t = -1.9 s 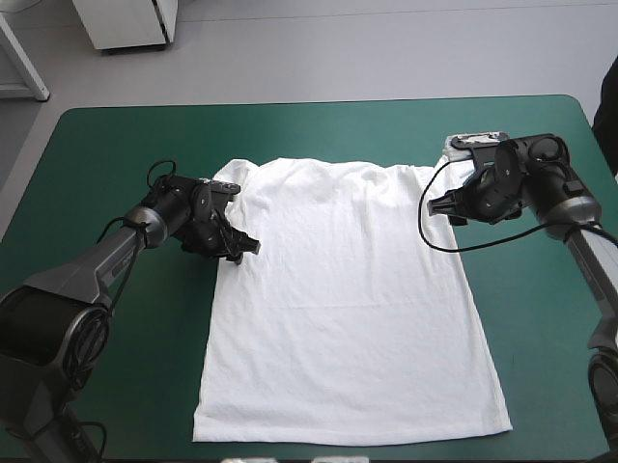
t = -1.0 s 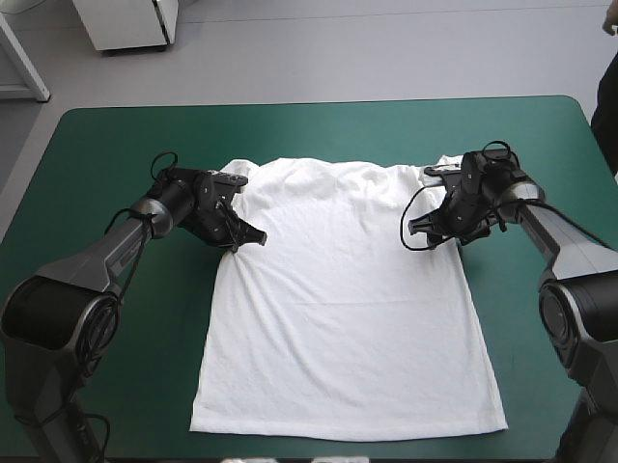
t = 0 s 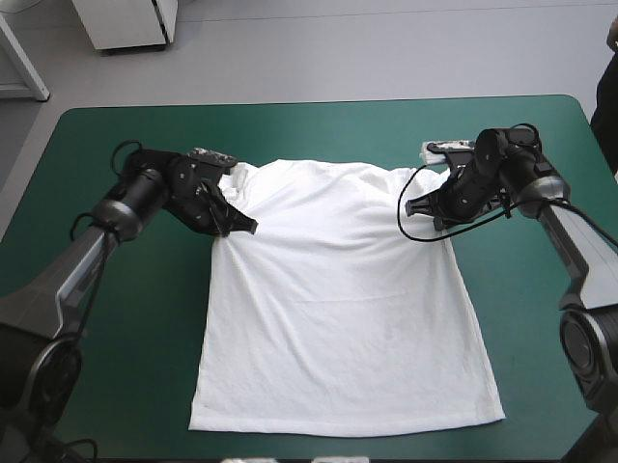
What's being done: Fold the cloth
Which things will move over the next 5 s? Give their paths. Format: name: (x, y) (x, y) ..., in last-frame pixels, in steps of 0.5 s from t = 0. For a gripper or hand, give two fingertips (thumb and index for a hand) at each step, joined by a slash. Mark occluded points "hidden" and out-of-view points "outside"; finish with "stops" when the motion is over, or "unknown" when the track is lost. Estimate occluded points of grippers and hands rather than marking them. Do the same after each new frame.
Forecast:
white T-shirt: (343, 301) (321, 254) (321, 186) (340, 105) (338, 157) (342, 192) (336, 232) (334, 265) (336, 279) stops
left gripper: (221, 234)/(226, 235) (180, 164)/(187, 166) (170, 101)/(178, 104) (205, 20)/(213, 23) (220, 113)/(225, 116) (225, 197)/(230, 199) (216, 278)/(221, 281) (210, 334)/(215, 336) (196, 337)/(204, 338) (167, 281)/(183, 282) (161, 243)/(187, 244)
right gripper: (437, 230)/(442, 229) (449, 176)/(455, 176) (455, 95)/(461, 94) (457, 17)/(462, 16) (448, 100)/(453, 101) (449, 175)/(454, 176) (447, 253)/(452, 254) (448, 316)/(453, 316) (458, 325)/(464, 328) (473, 274)/(484, 294) (480, 245)/(492, 275)
hand on the left: (616, 50)/(613, 52) (616, 52)/(611, 54) (616, 53)/(613, 55) outside (616, 55)/(613, 57) (616, 53)/(614, 54) outside outside outside outside (585, 20)/(570, 25)

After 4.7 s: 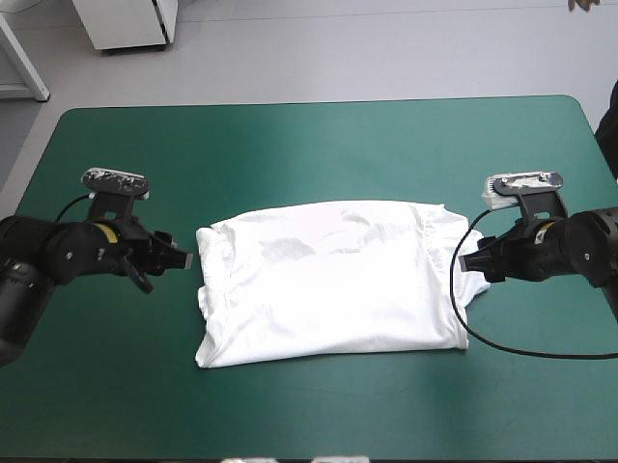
left gripper: (145, 243)/(173, 243) (177, 244)/(201, 245) (204, 245)/(219, 248) (231, 241)/(236, 243) (256, 241)/(261, 242) (249, 240)/(265, 244) (226, 228)/(251, 226) (204, 226)/(232, 214) (197, 228)/(226, 212) stops
right gripper: (480, 247)/(492, 277) (479, 243)/(492, 274) (479, 241)/(491, 272) (479, 242)/(491, 273) (478, 242)/(491, 273) (478, 242)/(491, 273) (483, 238)/(496, 267) (470, 248)/(491, 254) (462, 256)/(480, 252) (462, 259)/(469, 257) (440, 242)/(446, 241)
hand on the left: (586, 10)/(571, 11) (583, 31)/(569, 38) (581, 43)/(568, 54) outside (609, 44)/(598, 56) outside (605, 45)/(593, 59) outside outside outside (616, 46)/(612, 54)

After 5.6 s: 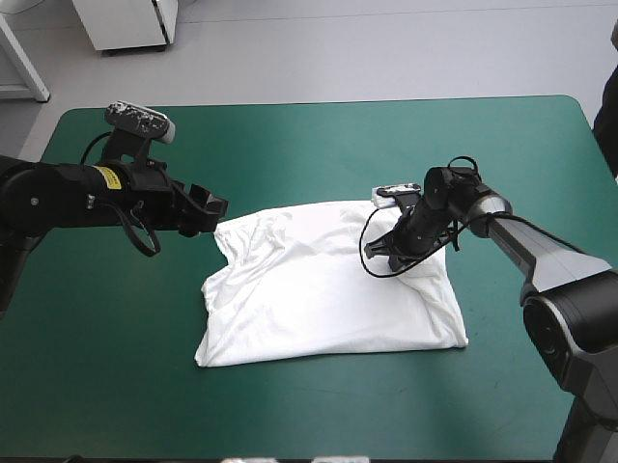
white T-shirt: (328, 284) (328, 284) (328, 284) (328, 284) (328, 284) (328, 283) (328, 283) (329, 283) (331, 287) (338, 302) (338, 284)
left gripper: (191, 229)/(221, 212) (168, 250)/(198, 235) (172, 319)/(197, 305) (191, 352)/(215, 353) (200, 346)/(218, 354) (203, 347)/(214, 352) (207, 345)/(212, 348) (211, 345)/(216, 347) (211, 350)/(216, 352) (201, 361)/(206, 363) (206, 312)/(210, 314)
right gripper: (392, 269)/(398, 268) (415, 224)/(426, 238) (458, 247)/(473, 274) (483, 286)/(498, 317) (474, 296)/(489, 326) (460, 313)/(475, 331) (445, 336)/(463, 330) (441, 335)/(452, 331) (443, 337)/(449, 335) (465, 346)/(470, 345) (461, 297)/(467, 298)
hand on the left: outside outside outside outside outside outside (390, 11)/(383, 18) (404, 25)/(398, 32) (409, 32)/(403, 40) (396, 25)/(389, 33) (405, 30)/(399, 39)
hand on the right: outside outside outside outside outside (556, 65)/(561, 71) (552, 3)/(557, 6) (559, 30)/(559, 37) (565, 47)/(562, 56) (568, 43)/(566, 49) (566, 44)/(562, 51)

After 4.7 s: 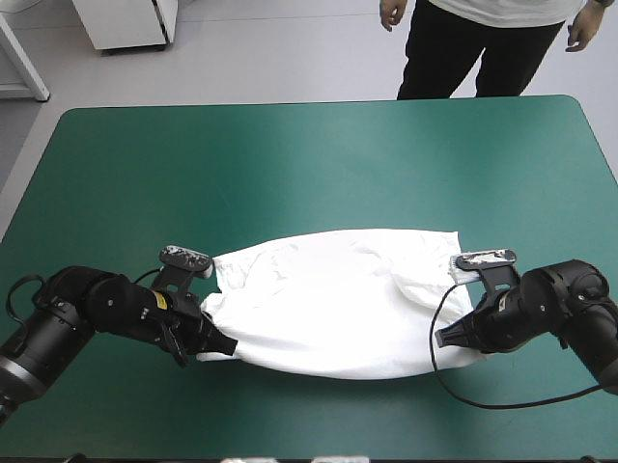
white T-shirt: (341, 306) (336, 270) (338, 263) stops
left gripper: (201, 349)/(206, 351) (209, 287)/(214, 290) (223, 254)/(228, 256) (224, 257)/(231, 259) (212, 249)/(232, 249) (243, 250)/(265, 238) (289, 250)/(309, 243) (315, 261)/(328, 259) (337, 274)/(343, 275) stops
right gripper: (473, 347)/(479, 347) (453, 265)/(459, 266) (435, 234)/(441, 235) (432, 237)/(441, 238) (437, 218)/(454, 231) (496, 214)/(510, 242) (525, 213)/(534, 247) (497, 221)/(517, 244) (462, 230)/(494, 241) (444, 245)/(474, 256) (437, 248)/(463, 260)
hand on the left: (395, 23)/(389, 31) (410, 33)/(404, 43) (406, 28)/(401, 38) (403, 31)/(397, 39) (405, 35)/(398, 44) (406, 37)/(399, 46) (406, 36)/(400, 45) stops

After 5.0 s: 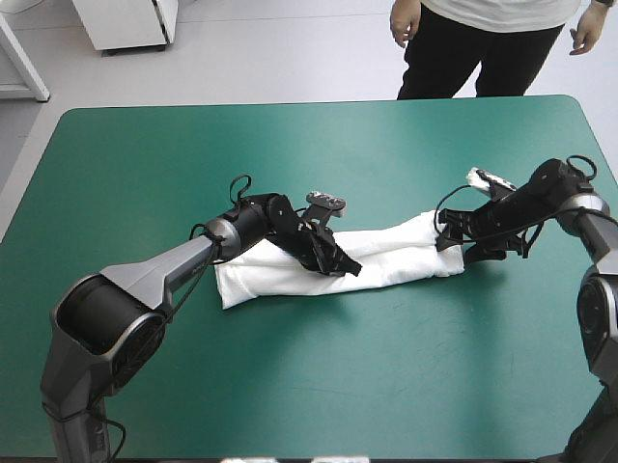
white T-shirt: (338, 261) (335, 257) (332, 253) (328, 248) (319, 246) (297, 254) (282, 259) (281, 258) stops
left gripper: (338, 274)/(344, 275) (338, 274)/(344, 275) (338, 274)/(344, 275) (316, 248)/(322, 248) (257, 200)/(263, 198) (145, 156)/(153, 147) (127, 158)/(135, 149) (131, 159)/(138, 150) (134, 161)/(142, 152) stops
right gripper: (437, 249)/(464, 261) (431, 233)/(449, 243) (425, 218)/(434, 224) (418, 206)/(423, 211) (398, 201)/(403, 206) (330, 213)/(335, 218) (287, 230)/(293, 234) (308, 221)/(320, 222) (329, 213)/(348, 211) (337, 229)/(360, 224) (323, 250)/(345, 248)
hand on the left: (409, 38)/(404, 47) (410, 36)/(404, 46) (411, 35)/(405, 45) (412, 35)/(406, 45) (405, 33)/(400, 43) (367, 25)/(364, 33) (341, 25)/(337, 32) (324, 34)/(320, 42) (307, 44)/(303, 52) (268, 66)/(266, 74) (246, 72)/(244, 82)
hand on the right: (575, 46)/(570, 54) (572, 45)/(568, 52) (570, 43)/(566, 51) (571, 41)/(567, 48) (570, 37)/(566, 44) (553, 24)/(549, 32) (531, 12)/(528, 18) (508, 34)/(505, 41) (485, 57)/(481, 64) (438, 36)/(435, 44) (397, 22)/(393, 28)

